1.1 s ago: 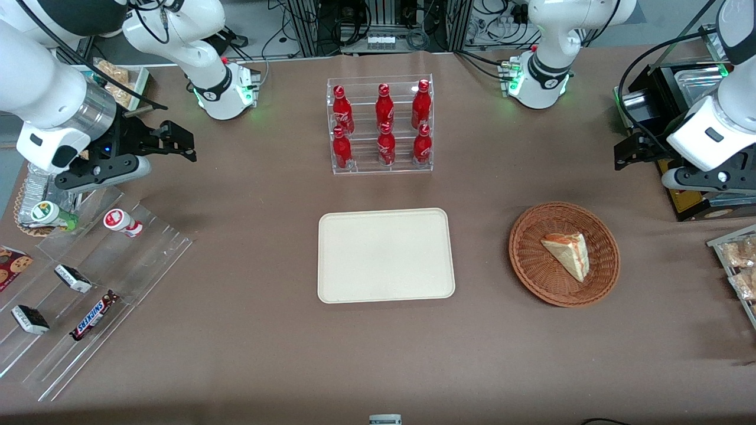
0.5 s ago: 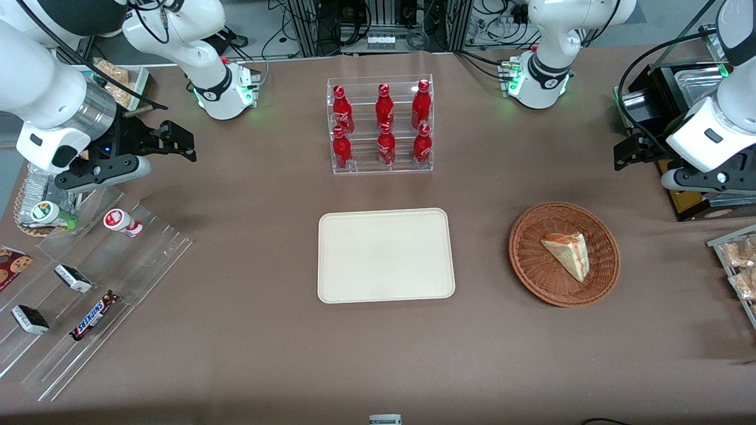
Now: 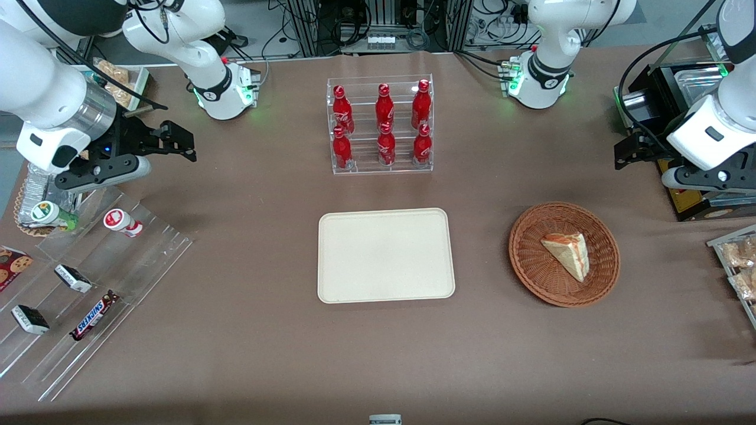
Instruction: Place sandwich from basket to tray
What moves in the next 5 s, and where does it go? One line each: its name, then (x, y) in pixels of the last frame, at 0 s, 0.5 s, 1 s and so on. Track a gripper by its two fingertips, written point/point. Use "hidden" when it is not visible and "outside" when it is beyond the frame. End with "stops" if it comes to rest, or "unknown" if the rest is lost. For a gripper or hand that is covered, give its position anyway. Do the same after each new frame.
triangular sandwich: (568, 254) (568, 254) (568, 254) (568, 254) (568, 254) (569, 255) (556, 258) (491, 262) (413, 264) (385, 261) (384, 260)
gripper: (618, 165)/(667, 168) (612, 162)/(659, 165) (585, 197)/(625, 199) (572, 232)/(608, 230) (566, 254)/(593, 235) (567, 257)/(581, 240) (573, 257)/(579, 251) (487, 256)/(492, 254) (405, 256)/(410, 255) (385, 252)/(390, 251) (374, 255)/(397, 253)

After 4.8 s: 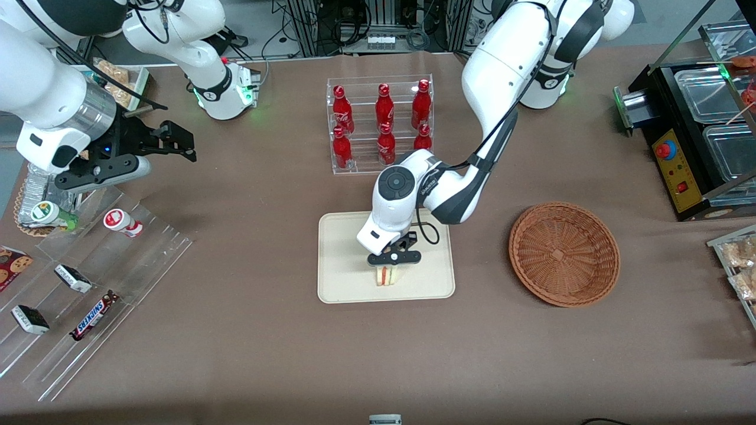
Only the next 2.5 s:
gripper: (381, 253)/(394, 252) (379, 248)/(416, 244) (450, 245)/(489, 236) (536, 237)/(576, 228) (592, 210)/(635, 202) (632, 169)/(680, 166)

